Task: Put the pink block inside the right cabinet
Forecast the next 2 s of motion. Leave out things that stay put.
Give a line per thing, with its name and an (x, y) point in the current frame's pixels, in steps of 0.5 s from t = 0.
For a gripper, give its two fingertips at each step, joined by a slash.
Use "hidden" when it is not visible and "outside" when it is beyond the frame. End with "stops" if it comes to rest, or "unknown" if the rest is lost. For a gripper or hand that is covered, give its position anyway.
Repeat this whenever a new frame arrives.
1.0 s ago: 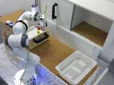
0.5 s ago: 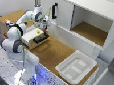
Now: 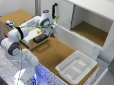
pink block: (54, 36) (63, 38) (72, 38) (80, 36) (84, 34)
gripper: (55, 33)/(53, 33) (63, 36)/(61, 35) (73, 36)/(71, 35) (81, 34)/(79, 33) (86, 33)/(83, 32)

